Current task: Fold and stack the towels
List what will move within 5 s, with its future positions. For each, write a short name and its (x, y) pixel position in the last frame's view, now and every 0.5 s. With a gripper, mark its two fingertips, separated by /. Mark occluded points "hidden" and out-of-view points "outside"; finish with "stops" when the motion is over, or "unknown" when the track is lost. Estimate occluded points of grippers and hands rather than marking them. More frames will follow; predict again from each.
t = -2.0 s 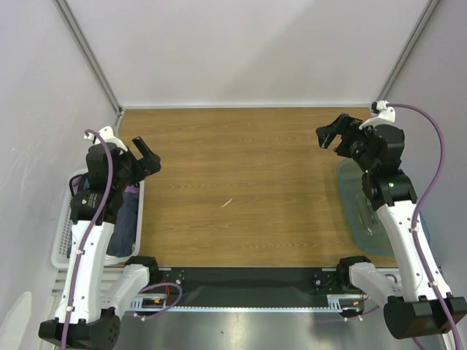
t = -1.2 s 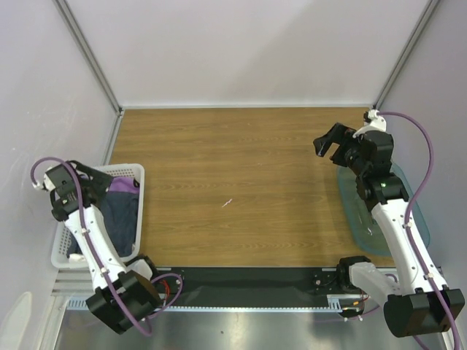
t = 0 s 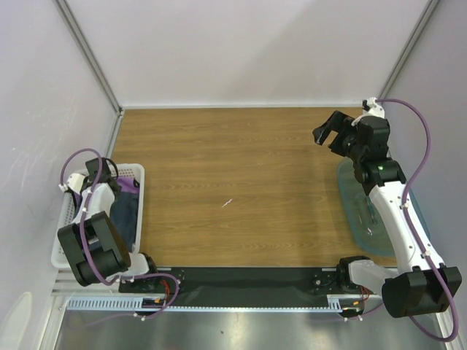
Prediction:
dark grey-blue towel: (105, 222) (105, 222) (105, 222) (94, 149) (179, 144) (236, 187) (249, 213) (246, 213) (219, 195) (227, 202) (247, 217)
robot's left gripper: (105, 213)/(111, 198) (104, 212)/(108, 204) (107, 206)/(107, 206) (84, 142)/(84, 142) (167, 104)/(167, 104) (245, 160)/(245, 160) (255, 201)/(255, 201) (262, 197)/(262, 197) (223, 174)/(223, 174) (260, 199)/(266, 203) (222, 200)/(242, 206)
robot's right gripper: (315, 131)/(338, 140) (314, 133)/(336, 142) (312, 129)/(334, 138) (309, 128)/(331, 137) (319, 130)/(342, 141) (328, 149)/(351, 162) (319, 163)/(341, 175) (318, 164)/(340, 177) (303, 164)/(325, 174) (314, 171)/(336, 184) (308, 177)/(330, 190)

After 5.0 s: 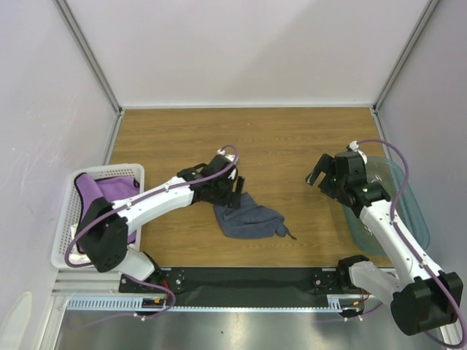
dark grey-blue towel: (249, 218) (249, 218) (249, 218) (249, 218) (247, 217) (242, 212) (239, 207) (238, 206) (238, 206) (237, 204) (243, 178)
robot's left gripper: (220, 201)/(239, 205) (220, 214)/(235, 213) (224, 212)/(233, 211) (223, 216)/(230, 215) (225, 204)/(225, 204) (227, 180)/(227, 180) (231, 167)/(231, 167) (229, 166)/(229, 166) (229, 166)/(229, 166) (228, 165)/(228, 165) (222, 151)/(222, 151)
robot's right gripper: (307, 178)/(329, 191) (303, 183)/(325, 195) (304, 184)/(327, 196) (304, 186)/(326, 198) (287, 198)/(308, 206) (285, 209)/(300, 214) (281, 207)/(294, 212) (279, 210)/(290, 214) (281, 212)/(287, 215) (287, 199)/(287, 199) (297, 150)/(297, 150)

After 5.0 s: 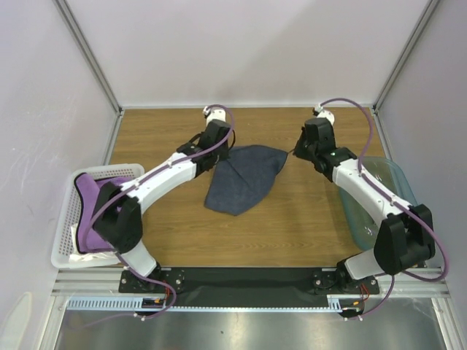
dark grey-blue towel: (243, 176) (255, 148) (256, 189) (254, 202) (250, 189) stops
robot's left gripper: (222, 149)/(222, 149) (210, 138)/(210, 138) (203, 168)/(203, 168) (215, 174)/(215, 174) (216, 156)/(218, 156) (207, 154)/(225, 147) (213, 168)/(226, 156) (218, 163)/(230, 152) (220, 158)/(229, 149) (215, 148)/(223, 139) (206, 130)/(218, 123)
robot's right gripper: (297, 147)/(297, 147) (304, 131)/(304, 131) (325, 141)/(325, 141) (311, 162)/(311, 162) (299, 150)/(299, 150) (285, 137)/(305, 142) (273, 158)/(294, 165) (272, 164)/(292, 171) (274, 164)/(295, 172) (275, 164)/(296, 171) (285, 150)/(295, 154)

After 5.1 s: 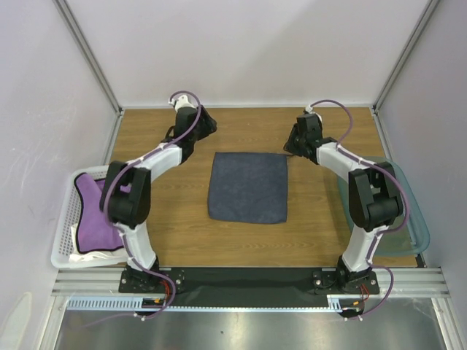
robot's left gripper: (204, 128)/(216, 122) (217, 142)/(221, 140) (220, 152)/(223, 150) (218, 144)/(221, 142) (212, 139)/(217, 136) (208, 182)/(221, 177) (211, 214)/(221, 210) (214, 215)/(220, 212) (217, 213)/(217, 213) stops
robot's right gripper: (286, 147)/(289, 149) (282, 158)/(282, 158) (282, 154)/(282, 154) (281, 148)/(281, 148) (282, 142)/(283, 143) (287, 165)/(305, 172) (293, 201)/(308, 207) (292, 199)/(305, 206) (289, 203)/(301, 210) (289, 205)/(296, 209) (291, 209)/(291, 209)

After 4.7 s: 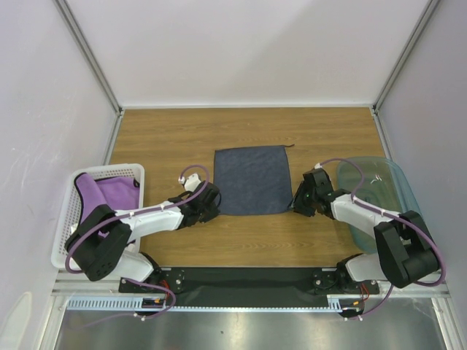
robot's left gripper: (216, 212)/(216, 212) (215, 211)/(215, 211) (212, 205)/(217, 203) (217, 222)/(226, 219) (223, 220)/(230, 218) (223, 218)/(223, 218) (219, 217)/(227, 215) (227, 215)/(227, 215) (223, 215)/(223, 215) (215, 219)/(226, 217) (223, 217)/(232, 216)
robot's right gripper: (289, 206)/(294, 209) (292, 209)/(292, 209) (297, 199)/(297, 199) (300, 213)/(300, 213) stops

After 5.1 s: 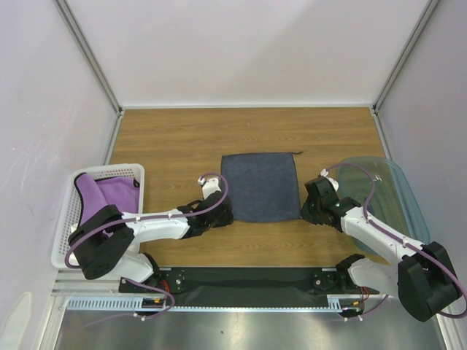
dark grey-blue towel: (260, 187) (260, 187) (263, 191) (268, 197) stops
robot's left gripper: (225, 217)/(232, 216) (228, 217)/(228, 217) (216, 221)/(216, 221) (229, 177)/(234, 177) (238, 159)/(238, 159) (231, 164)/(233, 163) (229, 162)/(234, 162) (231, 160)/(235, 161) (232, 159)/(237, 159) (232, 162)/(237, 162) (234, 161)/(234, 161)
robot's right gripper: (301, 216)/(301, 216) (302, 216)/(302, 216) (305, 222)/(305, 222) (308, 231)/(308, 231) (310, 227)/(310, 227) (308, 224)/(309, 225) (295, 184)/(317, 194) (295, 160)/(315, 170) stops

